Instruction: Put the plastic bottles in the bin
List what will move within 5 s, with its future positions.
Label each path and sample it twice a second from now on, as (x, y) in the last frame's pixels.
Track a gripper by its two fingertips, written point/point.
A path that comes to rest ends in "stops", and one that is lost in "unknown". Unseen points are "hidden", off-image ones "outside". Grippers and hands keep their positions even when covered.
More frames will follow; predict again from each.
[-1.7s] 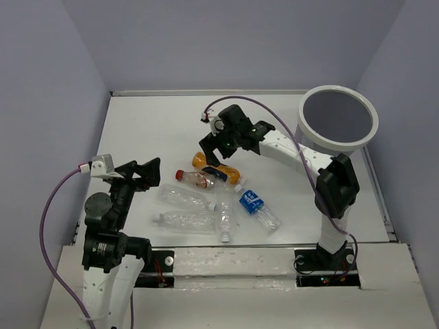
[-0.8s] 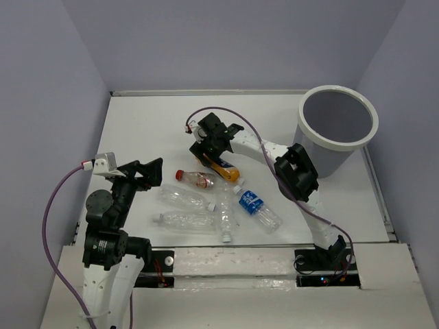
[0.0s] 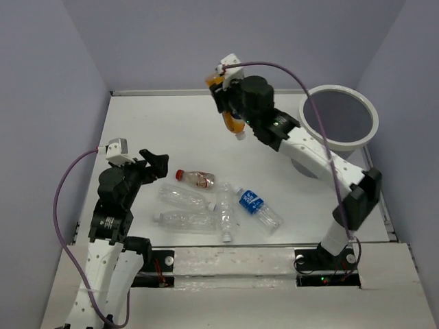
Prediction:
orange bottle: (227, 106) (281, 112) (326, 121) (338, 141) (338, 141) (338, 141) hidden hidden (338, 141) stops
blue-label bottle: (259, 208) (259, 208) (259, 208) (259, 208) (260, 203) (262, 194) (306, 116) (334, 111) (327, 129) stops
robot's left gripper: (146, 160)/(166, 155) (154, 166)/(173, 158) (170, 168)/(190, 160) (169, 172)/(190, 164) (158, 172)/(179, 161) (161, 182)/(181, 171) (167, 161)/(188, 158) (165, 159)/(187, 161) (160, 161)/(182, 162) stops
robot's right gripper: (215, 90)/(228, 82) (347, 54)/(365, 59) (328, 73)/(353, 78) (245, 168)/(260, 159) (243, 204)/(260, 196) (251, 192)/(265, 187) (340, 77)/(360, 84) (326, 80)/(352, 89) (225, 184)/(244, 179) (218, 197)/(236, 195) (225, 195)/(237, 194)

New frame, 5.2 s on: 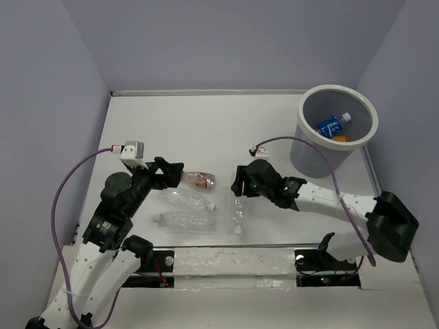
slim clear bottle: (238, 204) (336, 106) hidden hidden (324, 136) (324, 136) (324, 136) hidden hidden hidden (324, 136)
small red-capped bottle: (196, 179) (196, 179) (196, 179) (196, 179) (196, 179) (193, 176) (196, 170) (231, 133) (295, 97) (326, 106) (320, 116)
robot's left gripper: (161, 162)/(183, 163) (162, 163)/(184, 164) (164, 164)/(185, 166) (146, 165)/(167, 162) (136, 167)/(156, 161) (135, 166)/(155, 160) (135, 166)/(156, 160) (136, 166)/(156, 160) (137, 164)/(157, 159) (137, 164)/(157, 159) (141, 168)/(159, 159)
robot's right gripper: (233, 187)/(246, 185) (363, 59)/(382, 70) (347, 78)/(372, 85) (263, 90)/(272, 87) (203, 183)/(214, 167) (203, 185)/(211, 171) (205, 181)/(213, 169) (222, 158)/(235, 147) (302, 103)/(323, 105) (329, 107)/(355, 117) (211, 163)/(226, 151)

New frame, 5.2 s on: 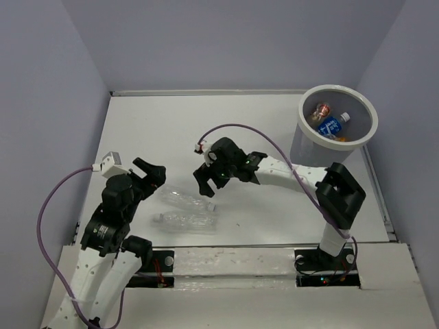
clear bottle with white cap: (186, 198) (186, 198) (194, 185) (216, 164) (227, 155) (236, 145) (280, 118) (332, 99) (339, 119) (338, 122) (338, 123)
clear bottle with blue-white cap: (187, 221) (187, 221) (187, 221) (187, 221) (185, 216) (185, 203) (187, 178) (185, 158) (195, 155) (211, 156) (226, 158)
robot's left gripper: (145, 180)/(163, 167) (156, 201)/(171, 186) (169, 225)/(185, 208) (175, 232)/(194, 217) (177, 221)/(196, 208) (178, 209)/(193, 200) (187, 173)/(202, 167) (179, 149)/(195, 149) (180, 151)/(197, 152) (197, 151)/(212, 154) (227, 154)/(238, 160)
robot's right gripper: (200, 193)/(213, 178) (188, 207)/(198, 192) (191, 198)/(199, 190) (219, 170)/(229, 164) (225, 164)/(235, 158) (228, 164)/(238, 157) (288, 93)/(306, 92) (333, 88)/(351, 94) (333, 93)/(356, 104) (272, 125)/(284, 124) (238, 165)/(246, 155)

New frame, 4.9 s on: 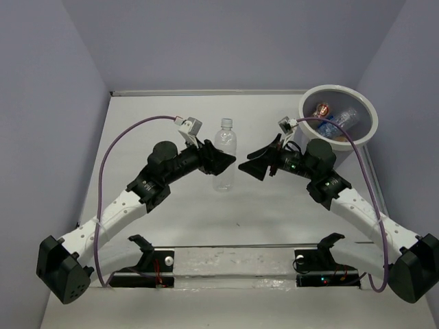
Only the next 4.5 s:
clear bottle with blue-white cap: (224, 156) (235, 167) (242, 171) (246, 156) (332, 106) (335, 109) (329, 115) stops
robot's left gripper: (223, 151)/(235, 157) (236, 163)/(247, 171) (239, 166)/(251, 175) (218, 157)/(236, 168) (173, 154)/(197, 159) (169, 156)/(193, 160) (168, 157)/(193, 161) (158, 156)/(184, 157) (141, 156)/(167, 153) (133, 158)/(157, 157)
robot's right gripper: (238, 166)/(246, 156) (239, 157)/(249, 146) (238, 152)/(243, 147) (248, 133)/(257, 130) (351, 75)/(368, 84) (340, 86)/(356, 92) (331, 98)/(345, 105) (331, 90)/(356, 102) (335, 93)/(362, 101) (307, 142)/(326, 134)

